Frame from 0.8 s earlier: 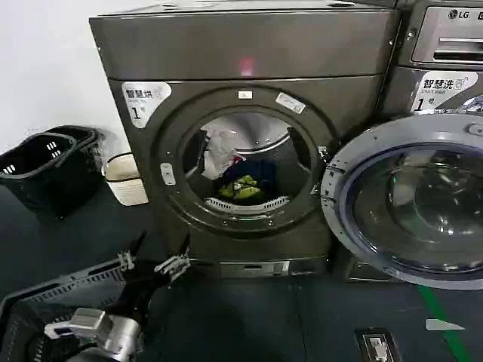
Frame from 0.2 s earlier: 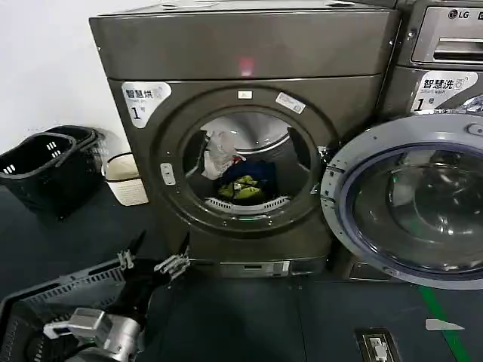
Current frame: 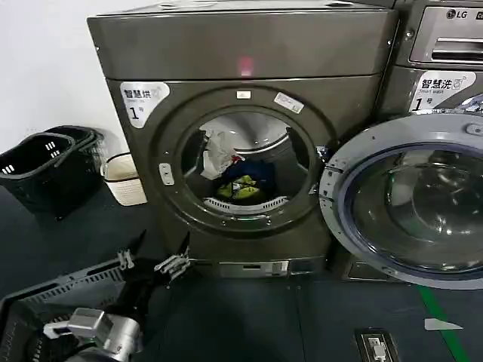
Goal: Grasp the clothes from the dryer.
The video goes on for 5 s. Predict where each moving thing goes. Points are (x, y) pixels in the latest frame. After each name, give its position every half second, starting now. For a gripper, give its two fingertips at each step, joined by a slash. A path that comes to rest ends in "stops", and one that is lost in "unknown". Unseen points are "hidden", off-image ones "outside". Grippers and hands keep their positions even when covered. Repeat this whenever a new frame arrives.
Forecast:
yellow-green garment: (238, 189) (229, 189) (223, 189) (219, 191) (216, 193) (212, 196) (208, 207) (206, 213) stops
left gripper: (146, 229)/(189, 232) (144, 230)/(188, 232) (141, 228)/(186, 231) (142, 228)/(186, 230) (142, 227)/(187, 230) (144, 227)/(189, 230) (147, 231)/(190, 235) (147, 233)/(189, 240) (154, 214)/(192, 220) (168, 171)/(200, 174) (187, 157)/(212, 163)

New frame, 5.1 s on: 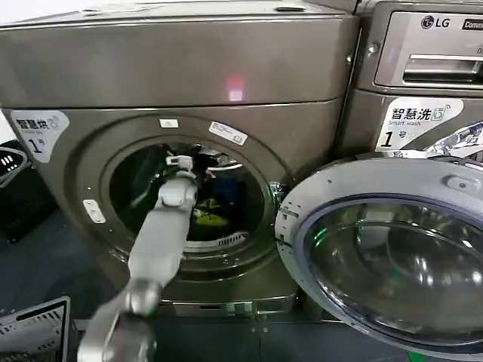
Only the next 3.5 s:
yellow-green garment: (205, 213) (205, 213) (205, 213) (210, 213) (214, 213) (219, 213) (221, 199) (216, 189)
left gripper: (192, 156)/(214, 163) (204, 186)/(231, 202) (195, 198)/(201, 219) (201, 199)/(207, 214) (207, 200)/(213, 209) (214, 201)/(220, 204) (220, 172)/(225, 176) (210, 159)/(215, 162)

